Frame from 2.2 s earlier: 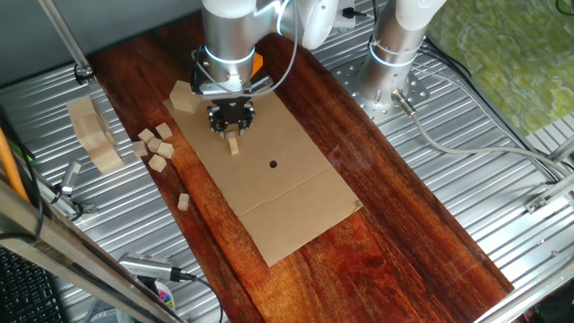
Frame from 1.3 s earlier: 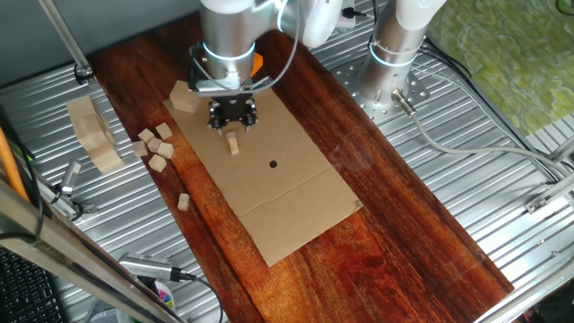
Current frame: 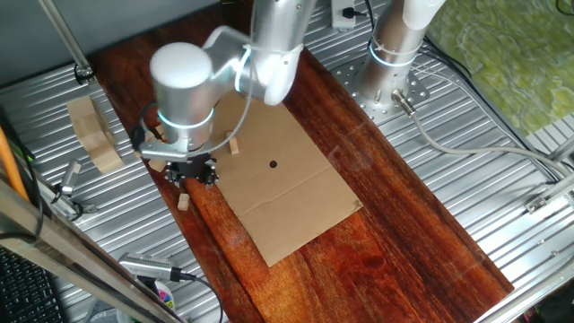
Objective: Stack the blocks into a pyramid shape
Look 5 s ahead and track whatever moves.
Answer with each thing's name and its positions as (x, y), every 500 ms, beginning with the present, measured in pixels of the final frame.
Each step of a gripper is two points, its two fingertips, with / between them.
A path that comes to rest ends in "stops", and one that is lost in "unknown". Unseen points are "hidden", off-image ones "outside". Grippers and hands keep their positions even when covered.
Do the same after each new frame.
small wooden cube: (184, 199) (184, 199) (184, 199) (184, 199) (184, 199) (184, 199) (184, 199) (184, 199) (184, 199) (184, 199) (189, 186)
gripper: (205, 187)/(182, 185) (204, 191)/(181, 187) (201, 188)/(179, 186) (205, 188)/(182, 189) (205, 188)/(182, 189) (205, 187)/(182, 189) (204, 187)/(181, 189) (196, 194)/(173, 196) (192, 196)/(177, 197) (193, 196)/(178, 197) (187, 195)/(181, 195)

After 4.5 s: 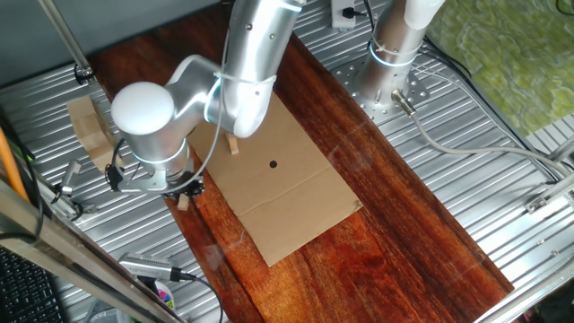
small wooden cube: (184, 199) (189, 186) (194, 172) (199, 159) (209, 154) (218, 150) (227, 146) (231, 144) stops
gripper: (193, 196)/(178, 197) (187, 195)/(181, 195) (186, 177)/(180, 178) (203, 158)/(197, 159) (218, 149)/(212, 150) (226, 146)/(220, 147) (231, 145)/(225, 146) (235, 144)/(229, 145) stops

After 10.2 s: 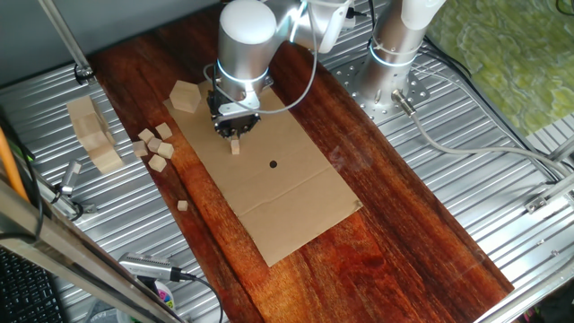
gripper: (237, 137)/(231, 139) (239, 136)/(226, 140) (239, 136)/(226, 140) (240, 136)/(227, 139) (231, 138)/(217, 140) (207, 158)/(207, 158) (190, 187)/(190, 187) (181, 200)/(181, 200) (181, 205)/(176, 203) (190, 208)/(170, 202) (194, 208)/(172, 202)

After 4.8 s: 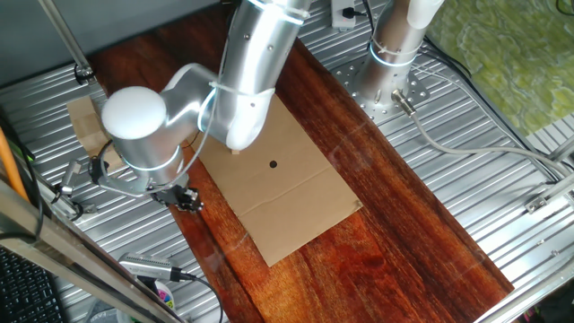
small wooden cube: (182, 205) (182, 205) (182, 205) (182, 203) (178, 186) (183, 164) (196, 141) (213, 125) (226, 123) (230, 128) (232, 132)
gripper: (193, 210)/(171, 204) (193, 207)/(174, 202) (188, 206)/(179, 204) (186, 204)/(179, 202) (181, 187)/(175, 186) (189, 167)/(183, 165) (200, 145)/(195, 143) (218, 129)/(213, 126) (228, 127)/(224, 124) (233, 133)/(228, 129) (236, 135)/(231, 132)

